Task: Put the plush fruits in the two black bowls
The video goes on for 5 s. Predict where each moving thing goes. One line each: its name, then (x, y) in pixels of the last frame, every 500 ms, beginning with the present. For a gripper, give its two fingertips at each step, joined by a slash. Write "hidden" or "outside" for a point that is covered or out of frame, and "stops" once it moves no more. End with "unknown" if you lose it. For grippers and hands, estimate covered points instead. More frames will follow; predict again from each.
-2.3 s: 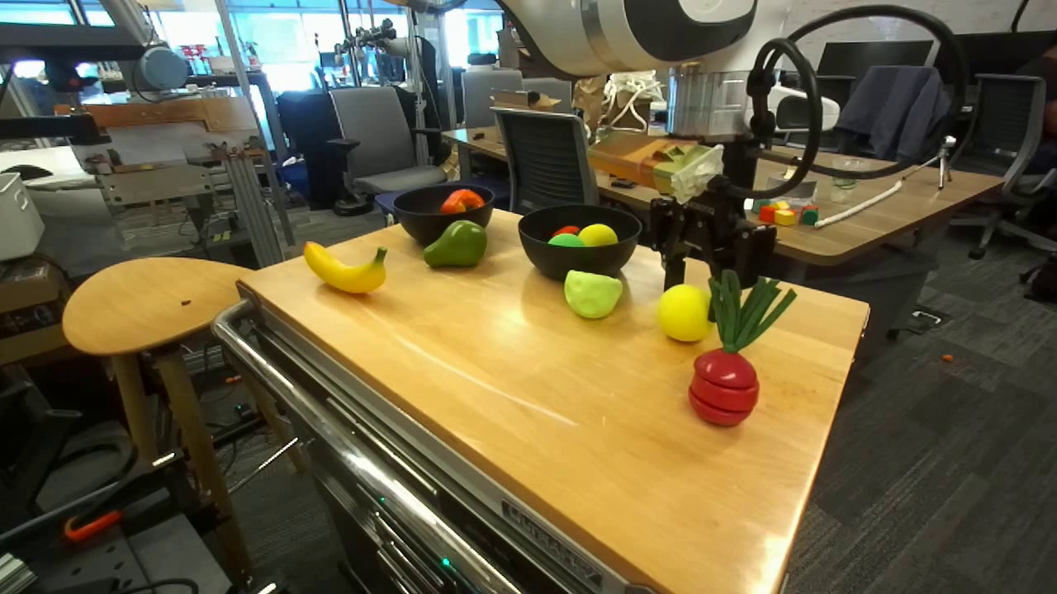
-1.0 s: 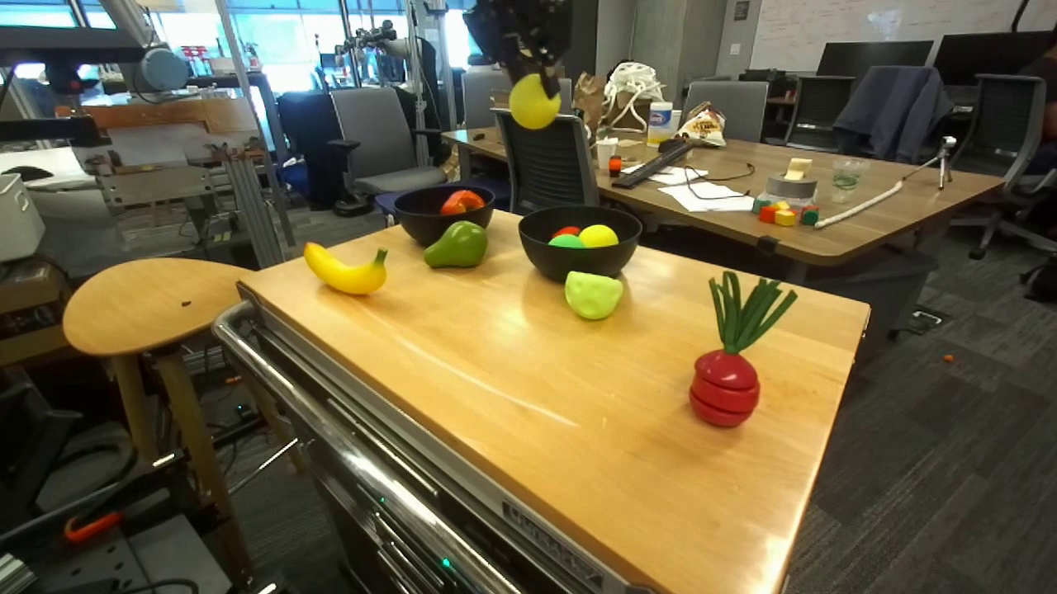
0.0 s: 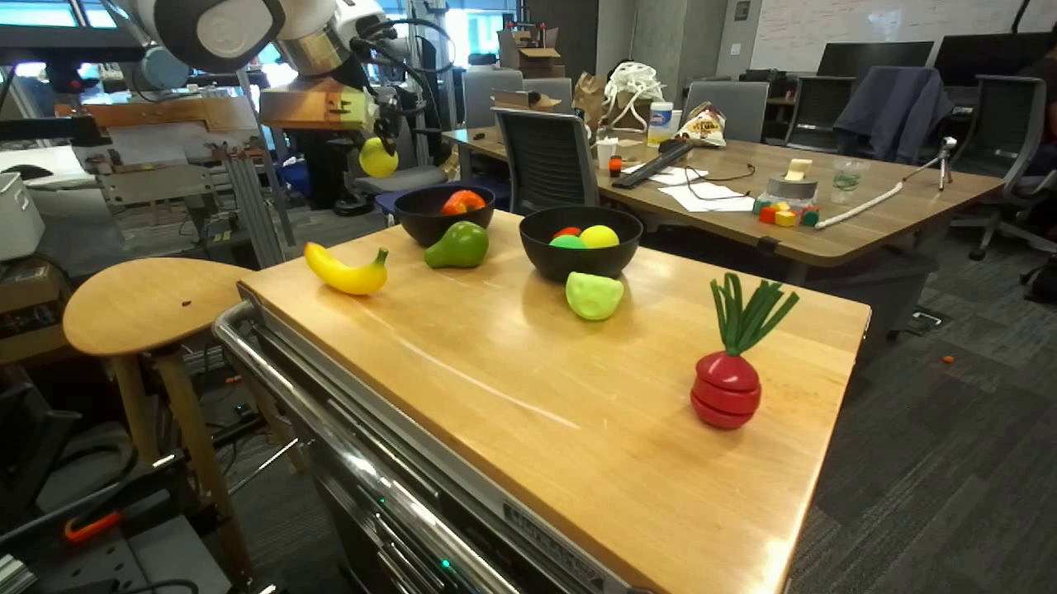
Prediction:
yellow lemon: (378, 157) (395, 176) (412, 195) (428, 213) (428, 213) (429, 216) (429, 216) (429, 216) (429, 216) (425, 214) (422, 212)
dark green avocado: (457, 246) (457, 246) (457, 246) (457, 246) (457, 246) (457, 246) (457, 246) (460, 244) (472, 246) (482, 249) (470, 234)
gripper: (391, 151)/(366, 151) (422, 174)/(398, 176) (469, 180)/(426, 186) (500, 157)/(444, 161) (501, 184)/(450, 174) (488, 225)/(445, 208) (487, 248)/(446, 230) (488, 246)/(448, 229) (500, 259)/(461, 242) (514, 265)/(484, 252) (506, 258)/(473, 248)

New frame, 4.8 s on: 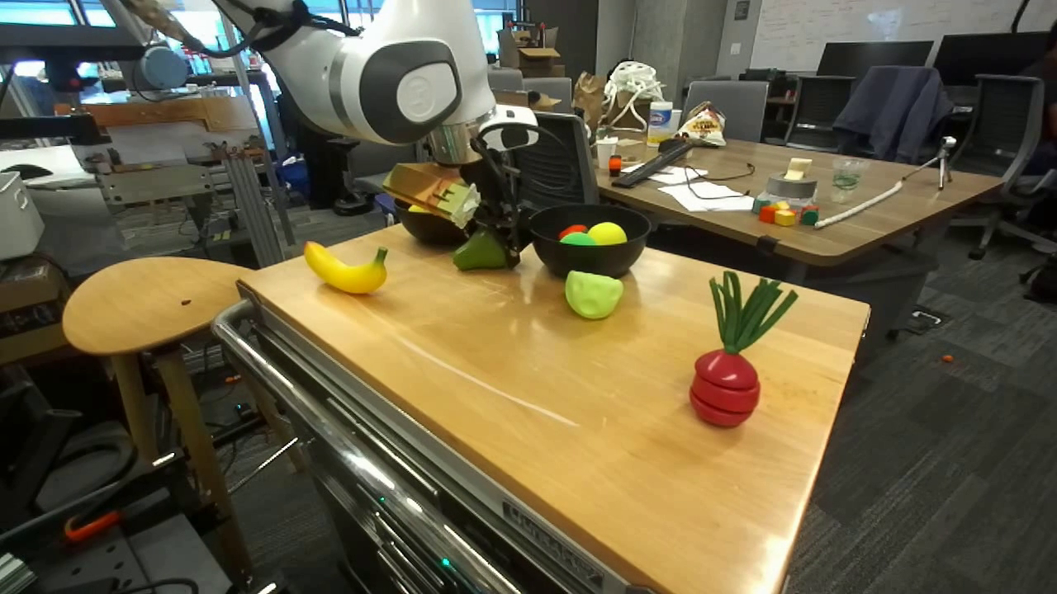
dark green avocado: (482, 249) (451, 210) (438, 188) (429, 170) (441, 196) (445, 205) stops
gripper: (512, 265)/(482, 253) (485, 220)/(449, 216) (449, 175)/(412, 175) (458, 175)/(421, 176) (464, 190)/(420, 189) (466, 165)/(416, 163) (562, 99)/(501, 101) (653, 99)/(578, 103) (729, 131)/(631, 132) (771, 219)/(659, 193) (772, 267)/(690, 229)

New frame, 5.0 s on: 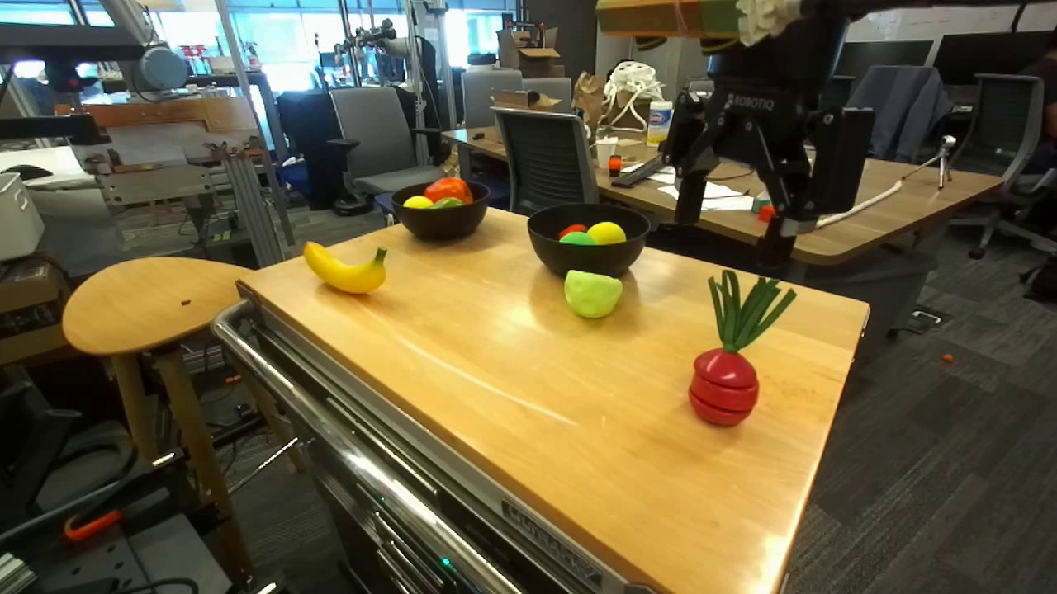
red radish with green leaves: (732, 358) (732, 358) (730, 358) (727, 351) (694, 240) (598, 96) (510, 102) (452, 107) (407, 123) (388, 131) (412, 111)
gripper: (772, 267)/(690, 229) (787, 289)/(715, 253) (782, 314)/(751, 302) (765, 306)/(761, 305) (731, 185)/(726, 185) (605, 19)/(602, 21) (489, 38)/(487, 39) (445, 59)/(443, 60) (408, 85)/(406, 86) (361, 104)/(360, 105) (404, 67)/(402, 68)

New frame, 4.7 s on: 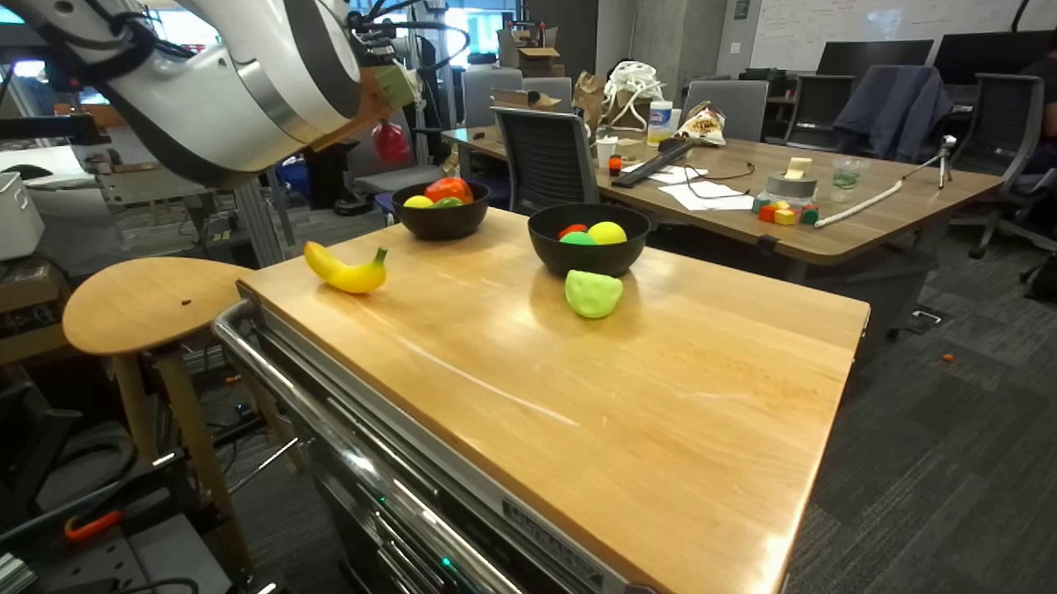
red radish with green leaves: (388, 130) (425, 106) (487, 135) (472, 167) (467, 178) (472, 188) stops
gripper: (377, 97)/(375, 97) (422, 65)/(421, 66) (482, 95)/(481, 96) (468, 131)/(467, 132) (449, 147)/(440, 152) (455, 134)/(417, 158) (493, 101)/(428, 136) (477, 121)/(413, 139) (414, 150)/(357, 150) (379, 224)/(341, 204) (359, 254)/(329, 227)

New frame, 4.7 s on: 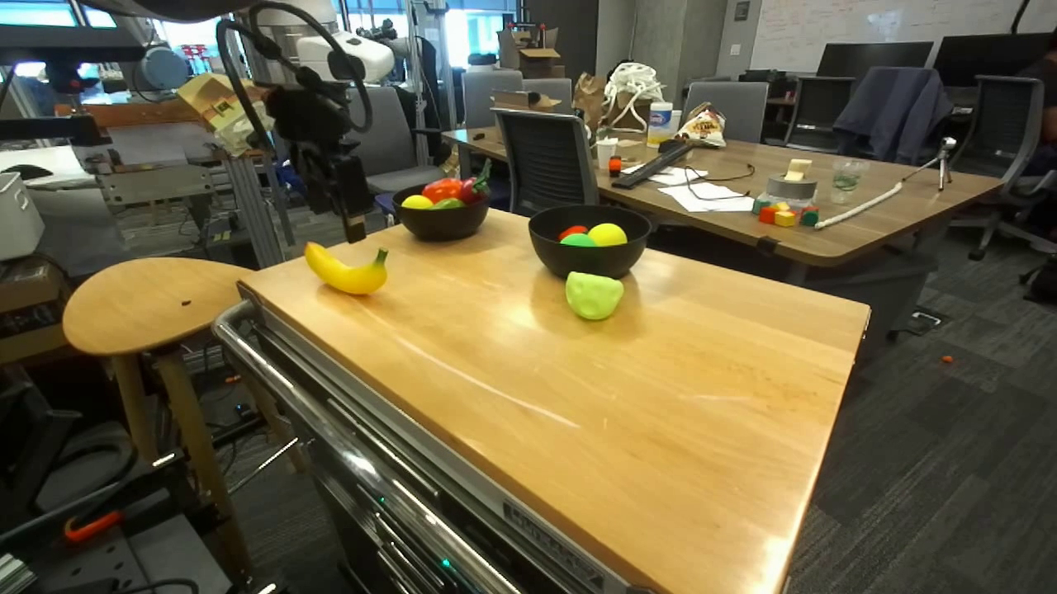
yellow banana: (345, 272) (348, 272) (351, 271) (354, 270) (366, 266) (363, 259) (362, 259) (367, 260) (374, 261) (387, 264) (461, 162)
gripper: (357, 238)/(325, 213) (359, 273)/(334, 245) (361, 284)/(339, 255) (373, 306)/(356, 277) (381, 298)/(367, 273) (374, 274)/(357, 240) (371, 266)/(352, 232) (379, 270)/(346, 240) (389, 298)/(358, 281) (390, 288)/(384, 285) (467, 223)/(464, 222)

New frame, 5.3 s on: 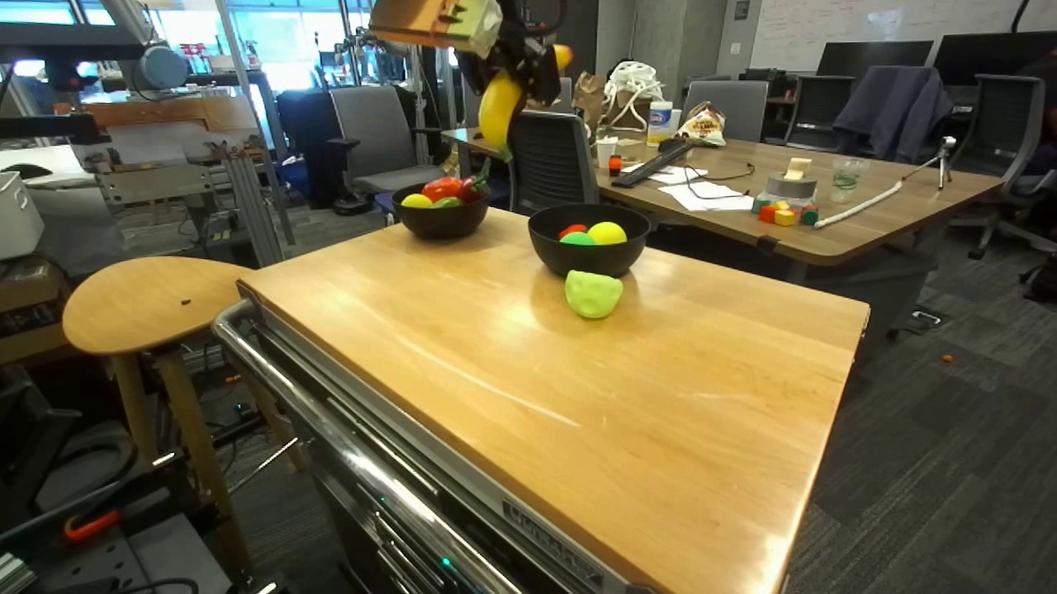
yellow banana: (514, 89) (484, 182) (452, 266) (418, 292) (418, 292) (418, 292) (418, 292) (418, 292) (418, 285) (465, 234) (552, 162)
round yellow plush fruit: (606, 239) hidden hidden (585, 228) (585, 228) (585, 228) (585, 228) (585, 228) (585, 228) (586, 228) (601, 226)
round green plush fruit: (578, 249) (579, 231) (583, 219) (604, 241) (603, 243) (603, 243) (603, 243) (603, 243) (603, 243) (604, 242) (619, 238)
gripper: (524, 121)/(522, 121) (567, 131)/(565, 131) (603, 166)/(600, 166) (605, 172)/(602, 171) (596, 170)/(574, 171) (512, 219)/(465, 210) (477, 235)/(430, 221) (444, 290)/(413, 260) (430, 302)/(417, 285) (478, 246)/(465, 233) (562, 178)/(547, 167)

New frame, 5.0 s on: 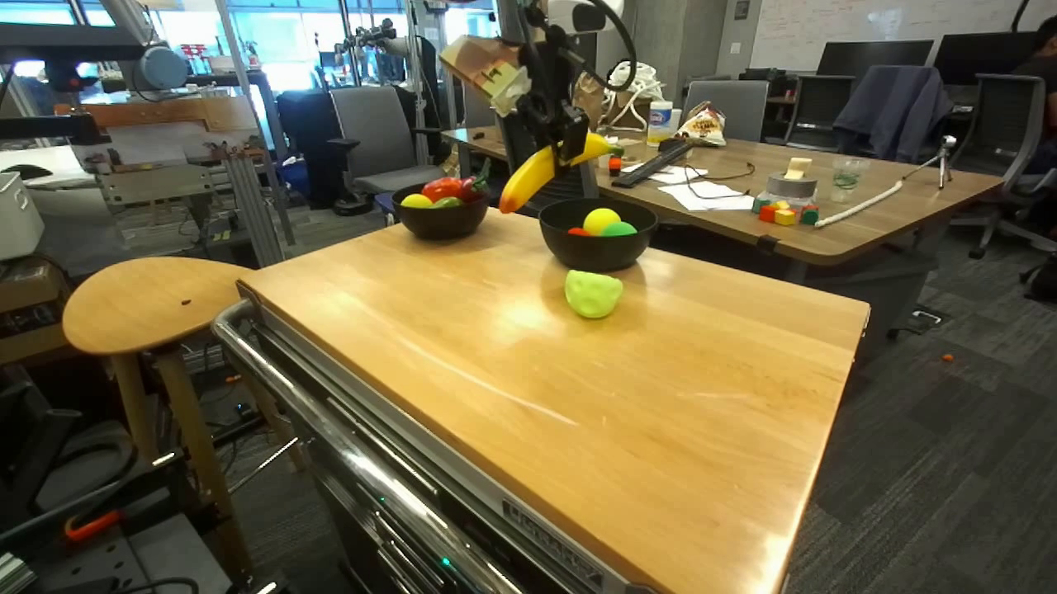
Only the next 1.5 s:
yellow banana: (552, 162) (571, 177) (589, 192) (604, 205)
gripper: (562, 178)/(547, 167) (603, 192)/(589, 181) (612, 218)/(599, 207) (610, 228)/(587, 212)

